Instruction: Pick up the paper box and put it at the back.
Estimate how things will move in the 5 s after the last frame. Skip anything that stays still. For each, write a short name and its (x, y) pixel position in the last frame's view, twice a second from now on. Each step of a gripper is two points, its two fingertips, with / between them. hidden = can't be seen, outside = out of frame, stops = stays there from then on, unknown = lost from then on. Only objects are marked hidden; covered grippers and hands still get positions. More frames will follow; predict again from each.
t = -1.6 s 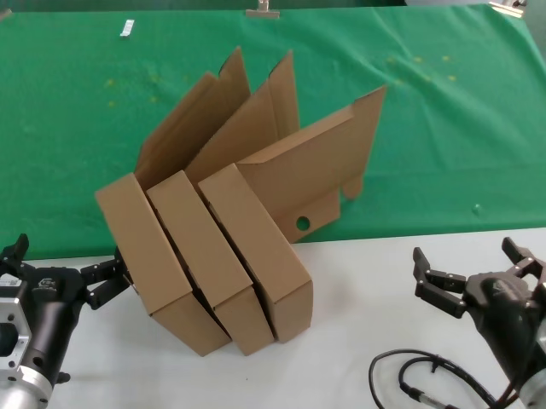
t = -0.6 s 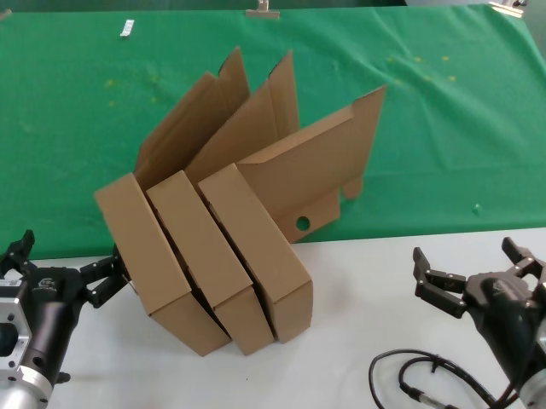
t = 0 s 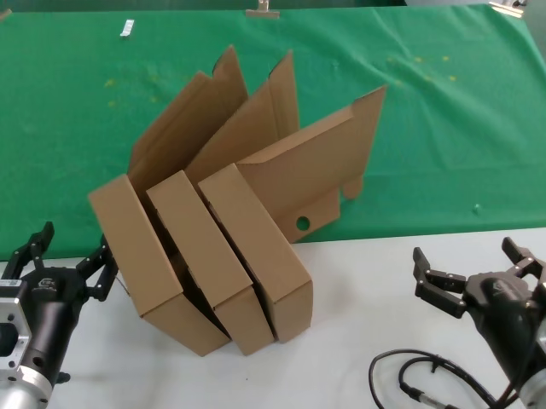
brown cardboard box with open lid: (285, 206) (285, 206) (285, 206) (285, 206) (285, 206) (285, 206) (285, 206) (285, 206) (285, 206) (290, 208) (316, 214)
robot's left gripper: (62, 247)/(118, 248) (78, 244)/(105, 244) (87, 243)/(96, 243) (88, 243)/(96, 243) (83, 243)/(101, 244) (67, 245)/(114, 247) (47, 251)/(127, 253) (41, 254)/(131, 256) stops
robot's right gripper: (415, 258)/(503, 244) (415, 258)/(503, 244) (415, 258)/(503, 244) (415, 258)/(503, 244) (415, 247)/(502, 231) (430, 233)/(512, 188) (404, 367)/(430, 278) (352, 373)/(356, 274) (315, 362)/(316, 269) (296, 349)/(298, 274) (286, 340)/(289, 289)

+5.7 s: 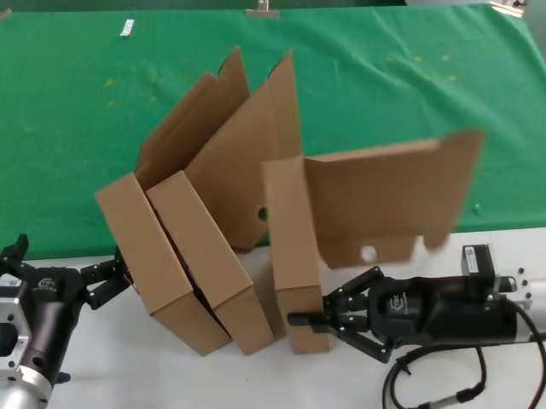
brown cardboard box with open lid: (352, 223) (397, 187) (469, 125) (510, 93) (499, 101) (488, 106) (482, 111) (477, 117) stops
robot's right gripper: (298, 327)/(298, 314) (336, 273)/(336, 265) (431, 156)/(431, 150) (522, 191)/(521, 185) (486, 199)/(485, 193) (478, 203)/(477, 195) (465, 209)/(465, 187) (418, 189)/(430, 145) (438, 84)/(503, 43) (459, 93)/(535, 75) (431, 143)/(506, 127)

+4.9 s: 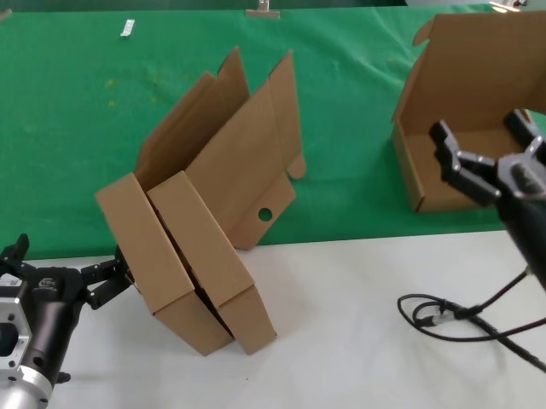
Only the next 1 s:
robot's right gripper: (435, 133)/(510, 117) (419, 178)/(496, 163) (415, 215)/(495, 201)

